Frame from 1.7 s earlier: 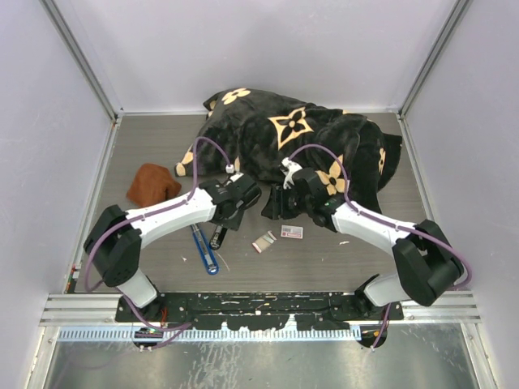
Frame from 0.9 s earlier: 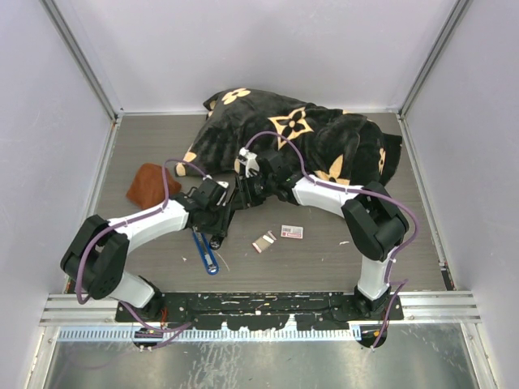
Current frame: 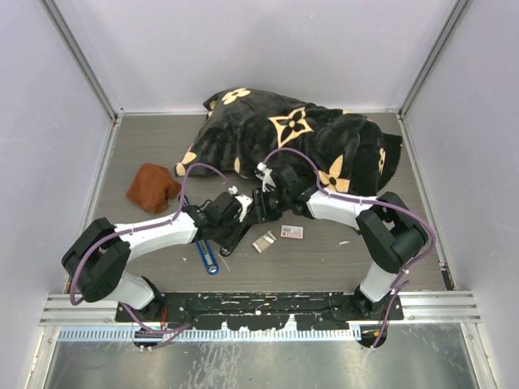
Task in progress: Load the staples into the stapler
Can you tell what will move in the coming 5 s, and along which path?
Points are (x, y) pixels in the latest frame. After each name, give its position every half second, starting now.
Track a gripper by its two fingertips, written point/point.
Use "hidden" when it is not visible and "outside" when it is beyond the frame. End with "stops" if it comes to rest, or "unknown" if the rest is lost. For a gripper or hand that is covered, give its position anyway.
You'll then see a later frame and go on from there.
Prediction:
black stapler: (241, 230) (241, 230) (242, 230) (243, 231) (245, 232) (247, 233) (248, 234) stops
robot's left gripper: (229, 240)/(236, 244) (223, 245)/(232, 249) (225, 247)/(230, 249) (227, 247)/(231, 250) (235, 246)/(238, 248) (241, 243)/(243, 246) stops
robot's right gripper: (246, 223)/(253, 222) (236, 222)/(242, 221) (237, 231)/(242, 230) (238, 231)/(243, 228) (244, 231)/(249, 228) (249, 233)/(254, 231) (251, 233)/(255, 232) (251, 234)/(255, 233) stops

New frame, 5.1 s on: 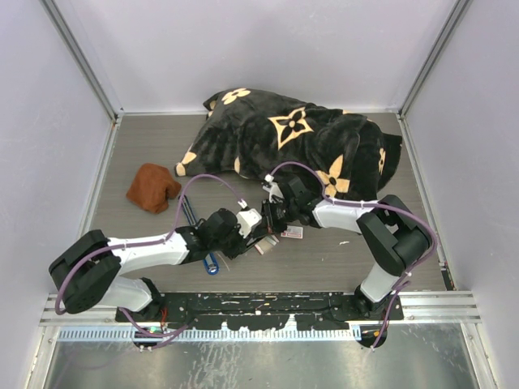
black stapler: (252, 236) (253, 236) (254, 236) (260, 231) (264, 228) stops
robot's left gripper: (241, 242)/(245, 247) (238, 241)/(244, 248) (236, 236)/(246, 247) (236, 221)/(254, 237) (239, 229)/(254, 247) (237, 226)/(251, 246) (238, 227)/(251, 248) (240, 227)/(250, 243) (242, 228)/(249, 240) (242, 233)/(248, 241) (243, 237)/(246, 241)
robot's right gripper: (254, 236)/(254, 236) (256, 231)/(256, 231) (256, 229)/(259, 228) (270, 205)/(279, 201) (285, 203)/(295, 201) stops

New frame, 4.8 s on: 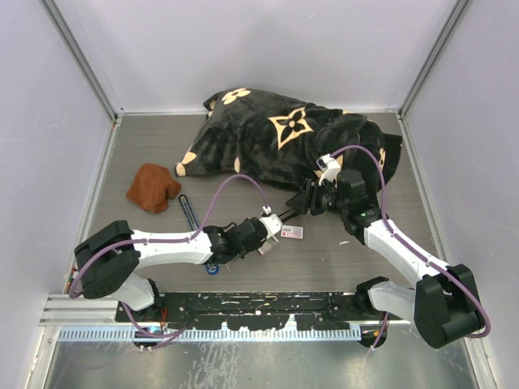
robot's left gripper: (243, 235)/(247, 240) (241, 237)/(244, 240) (240, 240)/(243, 243) (237, 239)/(241, 242) (233, 239)/(242, 247) (243, 230)/(250, 235) (239, 237)/(245, 240) stops
robot's right gripper: (287, 203)/(297, 201) (287, 203)/(297, 201) (283, 207)/(292, 206) (279, 212)/(286, 211) (264, 222)/(270, 220) (267, 215)/(275, 214) (273, 211)/(281, 210) stops

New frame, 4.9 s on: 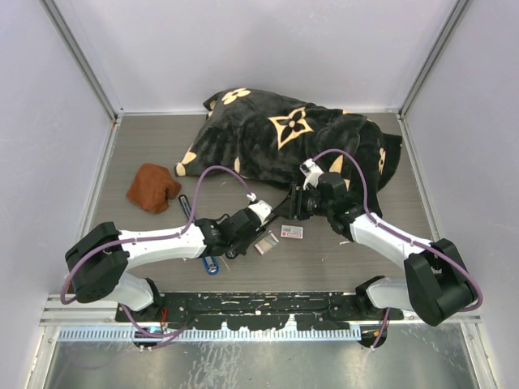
robot's left gripper: (243, 238)/(248, 242) (241, 237)/(246, 240) (239, 236)/(241, 237) (237, 227)/(240, 229) (236, 229)/(242, 233) (235, 231)/(241, 235) (236, 233)/(240, 236) (238, 234)/(239, 235) (238, 231)/(238, 231) (245, 230)/(246, 230) (260, 243)/(260, 243)
robot's right gripper: (275, 211)/(283, 210) (275, 211)/(283, 210) (275, 211)/(283, 210) (277, 210)/(285, 209) (277, 210)/(285, 210) (277, 210)/(285, 209) (277, 210)/(285, 210) (277, 211)/(285, 210) (281, 207)/(289, 206) (281, 208)/(289, 207) (284, 223)/(292, 221)

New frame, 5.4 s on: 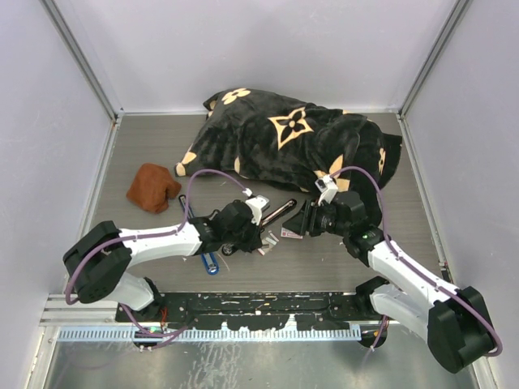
robot's left gripper: (261, 244)/(261, 244) (243, 222)/(262, 233) (197, 193)/(222, 197) (194, 197)/(219, 202) (193, 197)/(219, 202) (192, 197)/(218, 203) (192, 198)/(218, 203) (192, 198)/(218, 203) (195, 200)/(220, 206) stops
robot's right gripper: (284, 224)/(292, 223) (275, 233)/(283, 230) (271, 239)/(275, 237) (270, 242)/(274, 239) (266, 242)/(270, 239) (266, 242)/(269, 239) (268, 244)/(270, 242) (268, 243)/(268, 243) (263, 230)/(263, 230) (266, 242)/(272, 238) (267, 243)/(273, 238)

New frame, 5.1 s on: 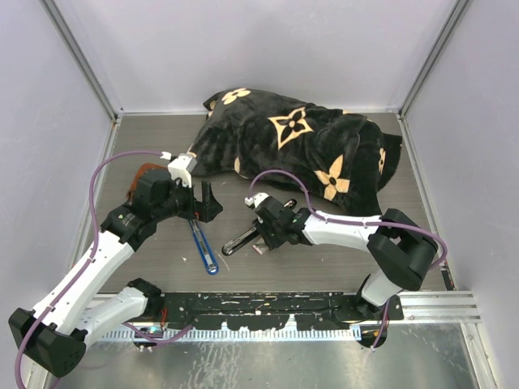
silver staple strip: hidden hidden hidden hidden (252, 225) (247, 231) (245, 235) stops
robot's left gripper: (197, 200)/(222, 207) (197, 200)/(222, 207) (197, 200)/(222, 207) (198, 200)/(222, 206) (218, 213)/(235, 221) (237, 224)/(243, 236) (243, 234)/(245, 240) stops
robot's right gripper: (266, 243)/(272, 239) (266, 243)/(271, 239) (267, 242)/(271, 239) (266, 242)/(269, 239) (261, 226)/(264, 224) (248, 237)/(249, 235) (247, 240)/(247, 238) stops

